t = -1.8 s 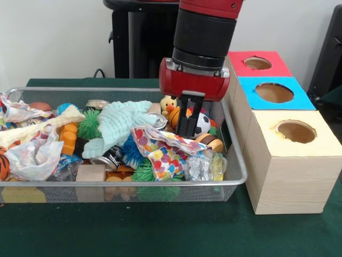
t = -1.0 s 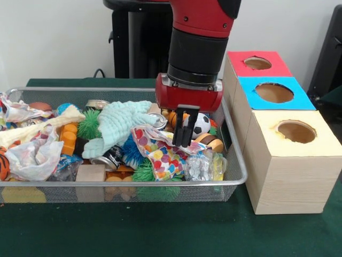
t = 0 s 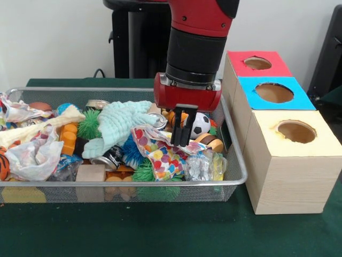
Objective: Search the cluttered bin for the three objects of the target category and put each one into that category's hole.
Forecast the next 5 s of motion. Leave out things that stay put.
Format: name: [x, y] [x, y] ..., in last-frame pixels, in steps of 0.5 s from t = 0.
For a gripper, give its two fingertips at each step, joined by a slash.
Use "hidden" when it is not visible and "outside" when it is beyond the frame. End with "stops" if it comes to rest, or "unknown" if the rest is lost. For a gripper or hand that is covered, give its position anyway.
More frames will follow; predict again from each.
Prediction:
polka-dot plastic bag: [166, 150] [166, 150] [166, 150] [166, 150] [166, 150] [168, 150] [174, 149] [176, 150] [176, 149] [174, 149] [173, 149]
crushed clear plastic bottle: [204, 167] [204, 167] [204, 167] [204, 167] [204, 167] [204, 168] [205, 173] stops
gripper: [177, 144]/[177, 144] [179, 142]/[179, 142] [193, 142]/[173, 141] [198, 143]/[176, 143] [198, 149]/[176, 149] [197, 153]/[176, 153] [199, 157]/[180, 156] [201, 161]/[182, 160] [202, 159]/[183, 158] [198, 160]/[179, 158] [195, 160]/[175, 158]

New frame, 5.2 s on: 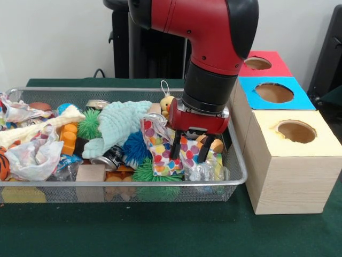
gripper: [195, 160]/[175, 158] [199, 160]/[179, 158] [202, 162]/[182, 160] [202, 167]/[181, 165] [202, 169]/[180, 166] [196, 170]/[174, 167] [203, 170]/[181, 167] [206, 169]/[184, 167] [208, 170]/[186, 168] [206, 172]/[185, 171] [209, 172]/[188, 171]

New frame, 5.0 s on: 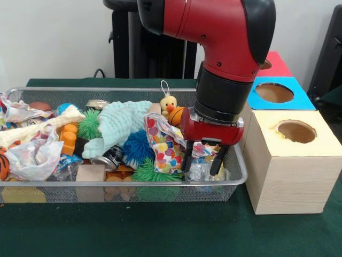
crushed clear plastic bottle: [205, 174] [205, 173] [205, 173] [203, 176] stops
gripper: [208, 172]/[187, 171] [212, 173]/[191, 172] [208, 177]/[188, 176] [208, 179]/[188, 179] [211, 180]/[191, 180] [211, 182]/[192, 181] [204, 187]/[204, 187] [206, 186]/[206, 186] [209, 164]/[209, 164] [206, 150]/[206, 150] [197, 149]/[197, 149]

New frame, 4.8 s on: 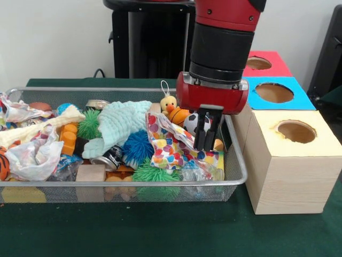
gripper: [202, 148]/[202, 148] [190, 150]/[190, 150] [165, 150]/[165, 150] [140, 147]/[140, 147] [137, 148]/[137, 148] [139, 151]/[139, 151] [132, 150]/[132, 150] [123, 150]/[123, 150] [128, 151]/[128, 151] [128, 151]/[128, 151] [119, 143]/[119, 143]

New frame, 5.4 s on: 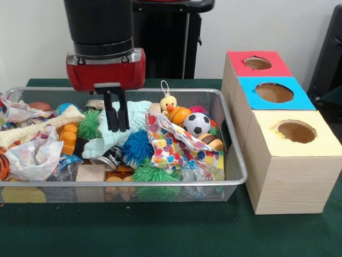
gripper: [116, 132]/[116, 132] [102, 117]/[102, 117] [60, 119]/[60, 119] [38, 123]/[38, 123] [53, 127]/[53, 127] [70, 134]/[70, 134] [62, 146]/[62, 146] [51, 154]/[51, 154] [48, 155]/[48, 155] [57, 157]/[57, 157] [59, 157]/[59, 157]

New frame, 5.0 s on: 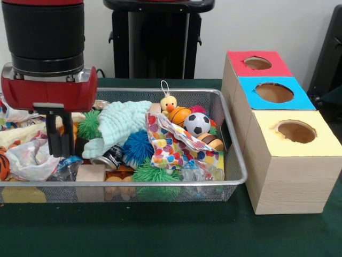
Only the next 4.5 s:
gripper: [59, 157]/[59, 157] [61, 157]/[59, 157] [79, 157]/[47, 157] [79, 157]/[47, 157] [81, 160]/[50, 161] [89, 172]/[60, 173] [98, 185]/[70, 186] [90, 182]/[62, 183] [74, 172]/[47, 173] [87, 157]/[60, 159]

